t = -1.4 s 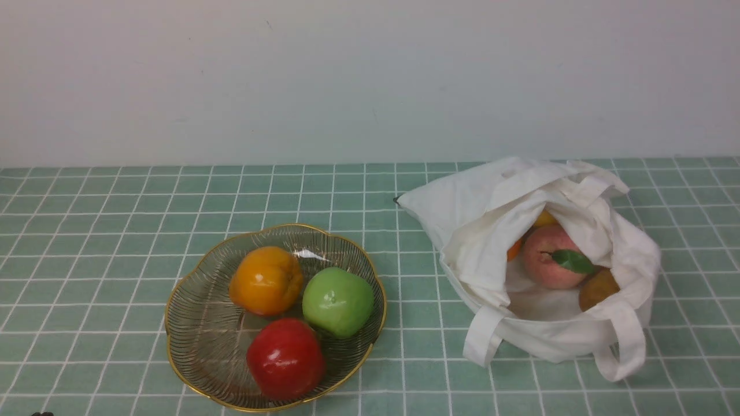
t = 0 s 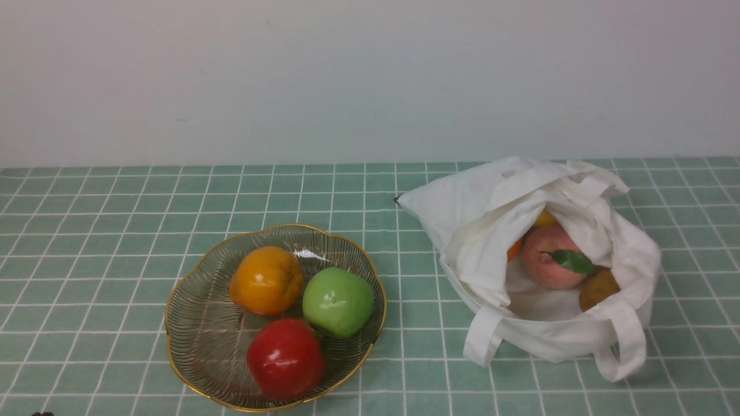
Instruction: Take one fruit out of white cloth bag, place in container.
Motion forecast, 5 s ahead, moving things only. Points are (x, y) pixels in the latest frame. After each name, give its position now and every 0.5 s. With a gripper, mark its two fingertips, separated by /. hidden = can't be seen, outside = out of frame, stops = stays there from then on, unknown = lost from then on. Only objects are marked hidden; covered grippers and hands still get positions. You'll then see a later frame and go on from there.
pink peach with green leaf: (555, 257) (555, 257) (555, 257) (555, 257) (557, 257) (564, 257) (574, 258) (563, 256) (501, 257) (296, 292) (261, 305)
robot's right gripper: outside outside outside (590, 262)/(590, 262) (538, 262)/(554, 246) (531, 262)/(559, 218) (551, 261)/(574, 221) (536, 257)/(575, 223) (498, 215)/(544, 180) (252, 295)/(292, 251) (188, 307)/(226, 271)

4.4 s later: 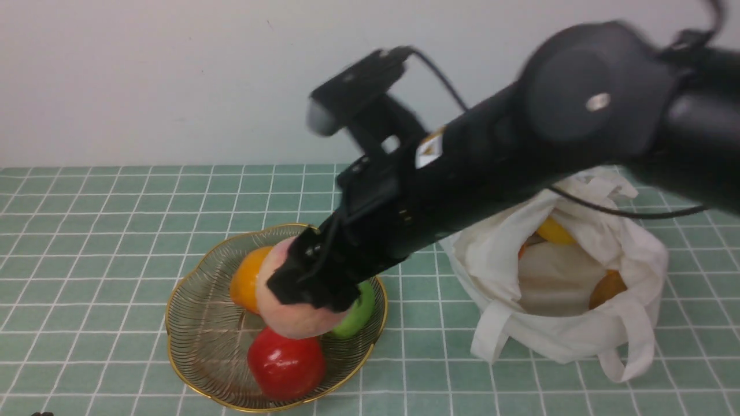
pink peach with green leaf: (303, 289) (268, 303) (234, 316) (213, 329) stops
robot's right gripper: (281, 284)/(321, 239) (190, 302)/(228, 264) (200, 308)/(246, 267) (234, 215)/(263, 193) outside outside outside outside outside outside outside

